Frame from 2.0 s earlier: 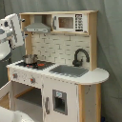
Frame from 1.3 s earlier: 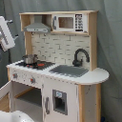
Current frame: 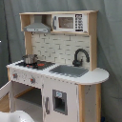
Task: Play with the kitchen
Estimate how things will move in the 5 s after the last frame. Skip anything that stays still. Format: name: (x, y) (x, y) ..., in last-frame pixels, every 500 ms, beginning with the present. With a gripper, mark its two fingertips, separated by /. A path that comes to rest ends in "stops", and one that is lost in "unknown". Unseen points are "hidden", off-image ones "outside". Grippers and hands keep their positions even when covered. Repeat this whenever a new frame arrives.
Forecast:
white robot gripper: (0, 29)/(1, 41) outside outside (0, 55)/(4, 63) (0, 60)/(6, 67) (5, 66)/(13, 72) (10, 69)/(19, 74) (14, 71)/(23, 76) (18, 74)/(26, 78) (20, 78)/(29, 81) (23, 79)/(31, 81)

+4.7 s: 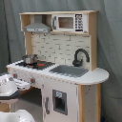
white robot gripper: (21, 79)/(30, 82) (24, 79)/(32, 81) (26, 78)/(34, 80) (28, 78)/(35, 80) (28, 79)/(36, 80) (28, 79)/(36, 81) (28, 79)/(36, 81) (28, 79)/(36, 82) (29, 79)/(36, 82) (30, 79)/(35, 81) (30, 79)/(34, 81)

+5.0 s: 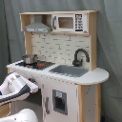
white robot gripper: (30, 79)/(34, 81) (31, 78)/(34, 82) (31, 78)/(34, 82) (31, 78)/(34, 82) (31, 77)/(34, 83) (31, 77)/(34, 84) (31, 76)/(34, 85) (29, 74)/(32, 84) (23, 69)/(28, 79) (17, 62)/(23, 73) (14, 54)/(21, 65)

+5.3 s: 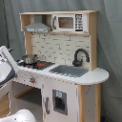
white robot gripper: (12, 50)/(19, 60) (10, 45)/(17, 57) (10, 42)/(16, 54) (9, 39)/(15, 51) (9, 36)/(14, 49) (8, 34)/(13, 47) (8, 33)/(12, 46) (7, 32)/(11, 47) (8, 33)/(10, 47) (9, 33)/(9, 48) (11, 33)/(10, 47)

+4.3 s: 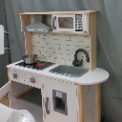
white robot gripper: (8, 33)/(9, 48) (10, 33)/(10, 47) (12, 33)/(10, 46) (13, 34)/(10, 46) (15, 36)/(11, 47) (16, 39)/(11, 50) (18, 42)/(13, 52) (20, 45)/(15, 54) (23, 47)/(18, 55) (25, 48)/(21, 55) (27, 49)/(22, 56)

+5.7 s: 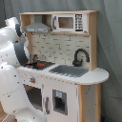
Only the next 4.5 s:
small steel pot: (30, 59) (30, 59) (30, 59) (30, 59) (30, 59) (30, 59) (30, 59) (30, 59) (30, 59) (31, 56)
white robot gripper: (28, 51)/(23, 57) (27, 51)/(22, 57) (27, 52)/(22, 58) (28, 52)/(23, 58) (28, 52)/(23, 58) (29, 52)/(24, 58) (30, 53)/(25, 58) (30, 56)/(26, 60) (29, 58)/(28, 59) (31, 54)/(29, 56)

